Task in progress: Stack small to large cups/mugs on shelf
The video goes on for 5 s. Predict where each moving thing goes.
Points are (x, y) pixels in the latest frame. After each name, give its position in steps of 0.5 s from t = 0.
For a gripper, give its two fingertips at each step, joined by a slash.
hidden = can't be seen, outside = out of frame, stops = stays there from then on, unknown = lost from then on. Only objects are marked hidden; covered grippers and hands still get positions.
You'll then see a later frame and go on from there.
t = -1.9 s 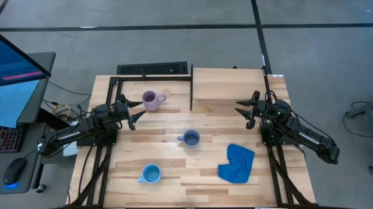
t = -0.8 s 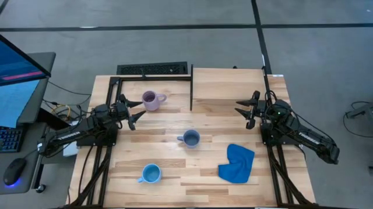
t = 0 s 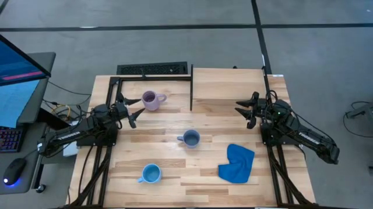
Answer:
robot's right gripper: (235, 108)/(236, 102) (235, 108)/(236, 102) (235, 108)/(236, 102) (239, 104)/(240, 98) (243, 102)/(244, 95) (245, 99)/(245, 92) (225, 112)/(224, 105) (209, 133)/(206, 126) (201, 142)/(198, 136) stops

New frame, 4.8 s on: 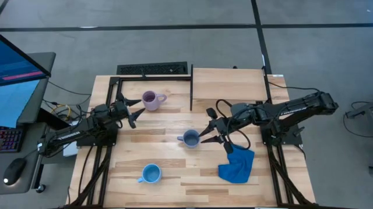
light blue mug: (151, 174) (151, 174) (151, 174) (151, 174) (151, 174) (151, 174) (151, 174) (151, 174) (151, 174) (154, 166) (157, 156)
robot's left gripper: (142, 101)/(145, 108) (145, 110)/(146, 119) (142, 125)/(139, 135) (148, 134)/(144, 144) (153, 147)/(150, 157) (153, 157)/(150, 166) (155, 158)/(152, 167) (153, 159)/(152, 168) (153, 158)/(152, 167) (151, 156)/(150, 165) (154, 155)/(154, 156)

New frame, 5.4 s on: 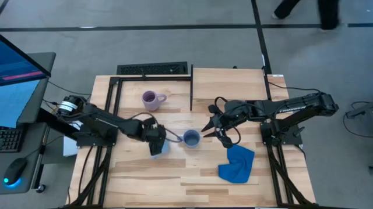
light blue mug: (160, 147) (170, 133) (180, 133) (190, 142) (200, 151) (200, 156) (198, 161) stops
robot's left gripper: (160, 137)/(160, 137) (170, 122)/(170, 122) (179, 114)/(179, 114) (195, 119)/(195, 119) (205, 142)/(205, 142) (203, 153)/(203, 153) (202, 155)/(202, 156) (202, 154)/(202, 156) (204, 155)/(204, 157) (205, 152)/(203, 156) (209, 129)/(208, 134)
robot's right gripper: (204, 138)/(202, 132) (207, 139)/(205, 133) (222, 130)/(220, 124) (231, 130)/(230, 124) stops

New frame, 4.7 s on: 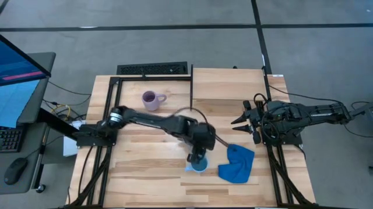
robot's left gripper: (207, 146)/(205, 150) (201, 121)/(199, 126) (170, 121)/(170, 126) (159, 123)/(159, 128) (159, 124)/(158, 128) (159, 125)/(158, 129) (158, 126)/(158, 131) stops
robot's right gripper: (232, 129)/(231, 123) (233, 130)/(231, 124) (234, 134)/(232, 128) (225, 134)/(224, 130) (216, 142)/(216, 140) (210, 155)/(210, 155) (201, 163)/(202, 162) (199, 162)/(201, 158) (196, 163)/(200, 157) (205, 159)/(209, 155) (203, 160)/(206, 156)

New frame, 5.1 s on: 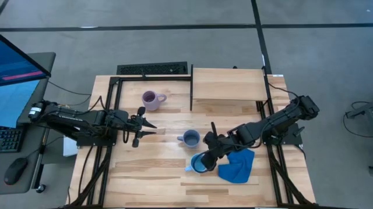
light blue mug: (198, 163) (198, 163) (198, 164) (198, 164) (200, 164) (204, 161) (215, 144) (224, 123) (235, 102) (244, 93) (248, 96)
robot's right gripper: (202, 160)/(205, 156) (200, 157)/(202, 153) (204, 158)/(207, 155) (204, 161)/(208, 157) (204, 161)/(207, 158) (208, 156)/(208, 155) (224, 133)/(225, 133) (228, 116)/(228, 116) (241, 93)/(241, 93) (254, 84)/(254, 84) (256, 88)/(257, 88)

